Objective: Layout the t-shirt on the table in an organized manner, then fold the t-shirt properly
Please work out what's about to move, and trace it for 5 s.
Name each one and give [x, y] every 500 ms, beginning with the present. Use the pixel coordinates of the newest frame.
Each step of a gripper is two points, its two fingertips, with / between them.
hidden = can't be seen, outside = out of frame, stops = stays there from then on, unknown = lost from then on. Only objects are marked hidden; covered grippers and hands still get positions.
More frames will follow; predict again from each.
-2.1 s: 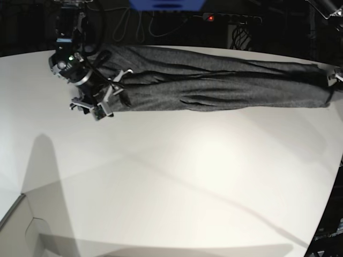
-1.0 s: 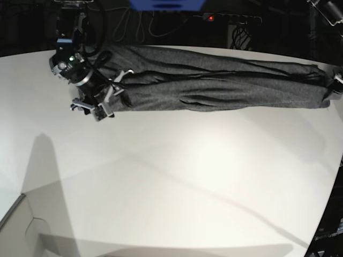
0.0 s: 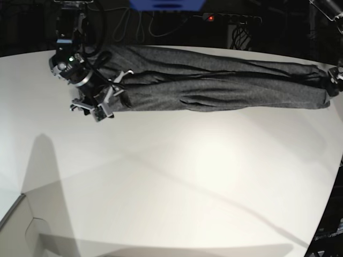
dark grey t-shirt: [198, 82] [198, 82] [198, 82] [198, 82] [197, 82] [196, 82] [201, 85] [205, 87] [204, 90] [207, 107] [202, 113]
robot's left gripper: outside/[330, 93] outside/[331, 93] [328, 91]/[315, 99] [325, 88]/[310, 96] [320, 86]/[304, 92] [308, 90]/[305, 91] [322, 108]/[318, 108] [326, 122]/[323, 123] [328, 122]/[324, 123] [329, 133]/[325, 134] [332, 144]/[328, 145]
robot's right gripper: [129, 106]/[114, 114] [130, 106]/[112, 115] [130, 106]/[112, 115] [130, 107]/[112, 117] [130, 108]/[112, 118] [130, 108]/[112, 118] [129, 108]/[111, 119] [127, 91]/[120, 94] [128, 95]/[128, 95] [121, 121]/[121, 122] [112, 119]/[111, 119]

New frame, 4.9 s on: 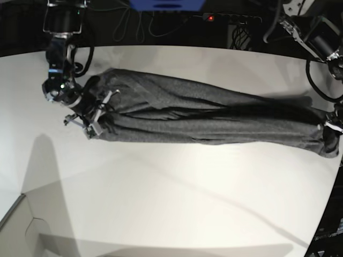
dark grey t-shirt: [204, 113] [196, 111] [187, 109] [183, 108] [183, 108] [183, 108] [183, 107] [183, 107] [183, 107] [184, 107] [188, 107]
robot's left gripper: [330, 139]/[326, 140] [330, 150]/[326, 151] [287, 145]/[282, 144] [242, 147]/[237, 145] [218, 127]/[213, 124] [214, 139]/[198, 127] [275, 133]/[259, 128] [294, 131]/[280, 130] [288, 122]/[275, 121] [289, 110]/[275, 109] [297, 100]/[284, 99]
robot's right gripper: [111, 122]/[110, 122] [118, 110]/[117, 110] [122, 90]/[121, 90] [122, 90]/[121, 90] [120, 90]/[120, 90] [120, 90]/[119, 91] [118, 97]/[116, 98] [111, 92]/[89, 100] [122, 92]/[101, 99] [131, 100]/[110, 107] [139, 102]/[128, 104]

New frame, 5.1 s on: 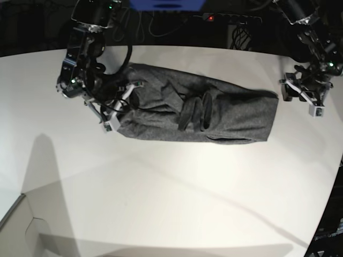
dark grey t-shirt: [189, 107] [191, 109] [195, 111] [191, 109] [191, 109] [191, 109] [189, 114] [193, 116] [203, 117] [216, 119] [223, 117]
robot's left gripper: [298, 99]/[284, 98] [314, 99]/[300, 99] [320, 96]/[306, 97] [319, 102]/[305, 103] [319, 101]/[305, 102] [319, 101]/[305, 102] [319, 102]/[305, 103] [292, 117]/[277, 117] [276, 114]/[276, 114] [265, 116]/[265, 116] [259, 109]/[259, 109]
robot's right gripper: [137, 102]/[130, 103] [137, 111]/[135, 112] [143, 120]/[142, 120] [150, 110]/[135, 113] [150, 117]/[137, 118] [146, 116]/[143, 116] [140, 133]/[139, 133] [155, 135]/[153, 136] [173, 134]/[171, 136] [210, 143]/[209, 145] [239, 123]/[239, 126]

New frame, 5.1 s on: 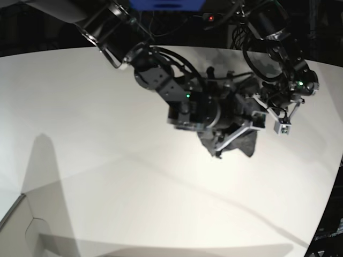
robot's left gripper: [259, 109]/[259, 109] [258, 106]/[258, 106] [257, 104]/[257, 104] [260, 97]/[260, 97] [272, 97]/[272, 97] [291, 96]/[291, 96] [311, 88]/[310, 88] [309, 93]/[309, 93] [265, 117]/[251, 117] [236, 129]/[223, 136] [238, 119]/[224, 126]
robot's right gripper: [246, 119]/[245, 121] [257, 115]/[256, 118] [261, 117]/[258, 131] [259, 134]/[250, 155] [200, 152]/[192, 160] [216, 114]/[216, 115] [222, 103]/[221, 104] [222, 107]/[222, 108] [174, 119]/[174, 119] [145, 118]/[144, 119] [145, 118]/[144, 118]

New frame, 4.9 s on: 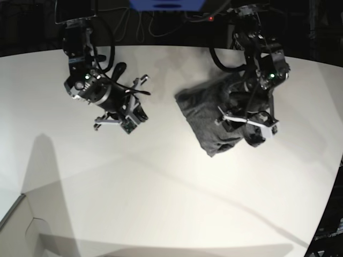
dark grey t-shirt: [225, 111] [225, 110] [224, 110] [224, 110] [224, 110] [224, 109] [225, 109] [226, 109] [226, 109] [226, 109] [216, 117]
robot's left gripper: [240, 121]/[226, 129] [249, 114]/[236, 122] [275, 102]/[262, 110] [271, 131]/[259, 140] [259, 131]/[247, 140] [257, 134]/[257, 135] [278, 134]/[278, 134] [289, 122]/[288, 123] [285, 103]/[276, 121] [259, 101]/[248, 124] [244, 116]/[226, 130]
robot's right gripper: [145, 117]/[145, 118] [145, 118]/[144, 118] [145, 118]/[144, 118] [145, 117]/[145, 117] [143, 113]/[142, 114] [143, 113]/[142, 114] [143, 110]/[142, 111] [144, 109]/[143, 110] [140, 95]/[135, 100] [142, 89]/[131, 98] [142, 88]/[131, 98]

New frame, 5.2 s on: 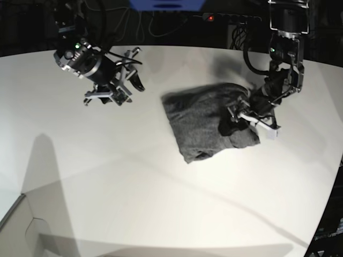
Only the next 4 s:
dark grey t-shirt: [212, 120] [204, 122] [166, 110] [156, 111] [159, 112] [160, 115] [161, 119] [161, 118] [159, 114]
robot's left gripper: [236, 120]/[222, 127] [219, 127]/[215, 127] [174, 125]/[172, 119] [155, 127]/[155, 121] [148, 131]/[151, 116] [159, 159]/[157, 143] [181, 192]/[173, 176] [291, 140]/[283, 137] [307, 120]/[299, 117]
robot's right gripper: [142, 88]/[132, 98] [110, 98]/[98, 105] [62, 100]/[49, 104] [50, 87]/[37, 89] [54, 84]/[41, 86] [55, 84]/[42, 86] [72, 94]/[61, 97] [148, 113]/[148, 113] [156, 88]/[155, 89]

